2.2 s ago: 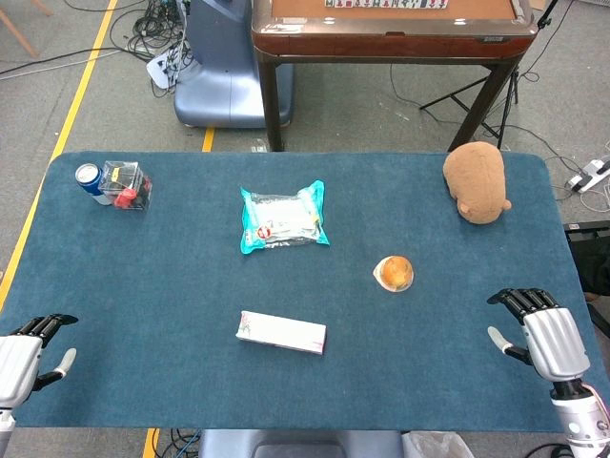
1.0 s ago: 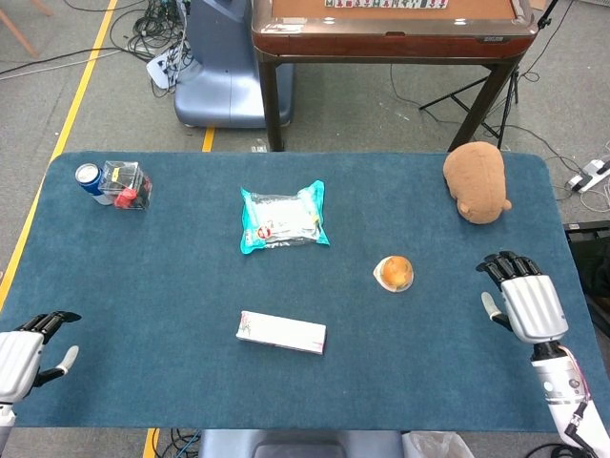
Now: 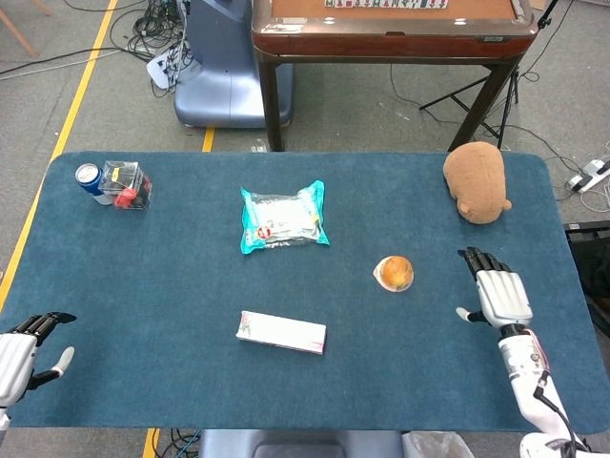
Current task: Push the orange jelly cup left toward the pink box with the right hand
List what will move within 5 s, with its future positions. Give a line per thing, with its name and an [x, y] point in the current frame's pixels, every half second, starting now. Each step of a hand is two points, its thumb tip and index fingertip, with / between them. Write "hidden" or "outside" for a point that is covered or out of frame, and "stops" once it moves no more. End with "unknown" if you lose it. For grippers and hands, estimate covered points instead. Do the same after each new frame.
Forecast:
orange jelly cup: [395, 274] [395, 274] [395, 274] [395, 274] [395, 274] [395, 274] [392, 274] [382, 277] [369, 279] [361, 282] [358, 282]
left robot hand: [71, 348]/[75, 318] [70, 347]/[73, 317] [67, 347]/[70, 317] [64, 347]/[68, 317] [62, 347]/[66, 316] [61, 346]/[64, 316] [59, 346]/[62, 316] [54, 345]/[57, 315] [46, 344]/[48, 312] [36, 342]/[36, 313] [36, 343]/[37, 314]
right robot hand: [457, 309]/[458, 252] [435, 305]/[439, 249] [422, 306]/[425, 252] [417, 310]/[418, 257] [417, 315]/[417, 262] [416, 316]/[416, 264] [414, 316]/[414, 264] [399, 315]/[397, 263] [385, 316]/[381, 263] [377, 314]/[372, 261] [385, 290]/[375, 236]

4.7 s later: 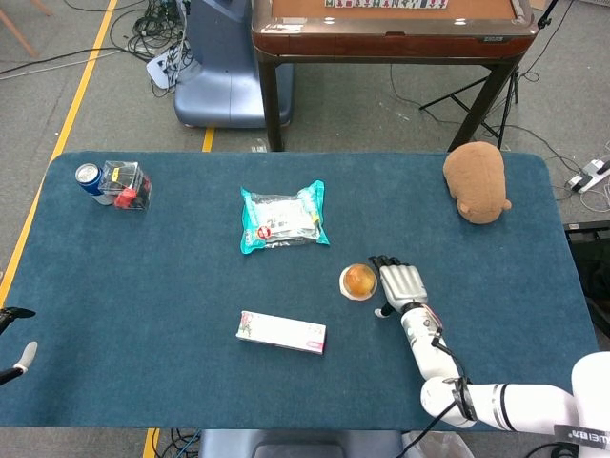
orange jelly cup: [358, 282] [358, 282] [358, 282] [358, 282] [355, 282] [343, 283] [326, 287] [310, 292] [310, 292] [306, 293] [295, 291]
left robot hand: [34, 343]/[35, 314] [37, 343]/[38, 314] [31, 342]/[32, 313] [27, 342]/[28, 312] [23, 341]/[23, 314] [19, 342]/[18, 326] [18, 344]/[15, 340] [15, 344]/[11, 341] [17, 345]/[13, 342] [13, 345]/[9, 341] [9, 344]/[5, 341]
right robot hand: [376, 312]/[370, 259] [394, 271]/[379, 216] [383, 268]/[359, 221] [375, 273]/[346, 230] [368, 279]/[336, 238] [356, 279]/[321, 239] [338, 282]/[303, 242] [322, 284]/[287, 243] [331, 289]/[293, 249] [320, 292]/[282, 254] [309, 289]/[273, 249]

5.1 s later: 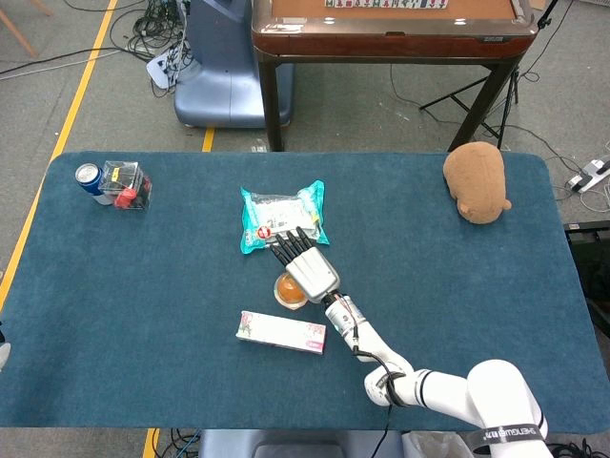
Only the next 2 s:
left robot hand: [8, 344]/[4, 341] [25, 348]/[19, 347] [31, 347]/[25, 347] [39, 345]/[34, 344] [36, 344]/[30, 344]
right robot hand: [307, 288]/[271, 247] [334, 277]/[299, 232] [414, 288]/[392, 229] [484, 315]/[485, 249] [513, 328]/[527, 260]

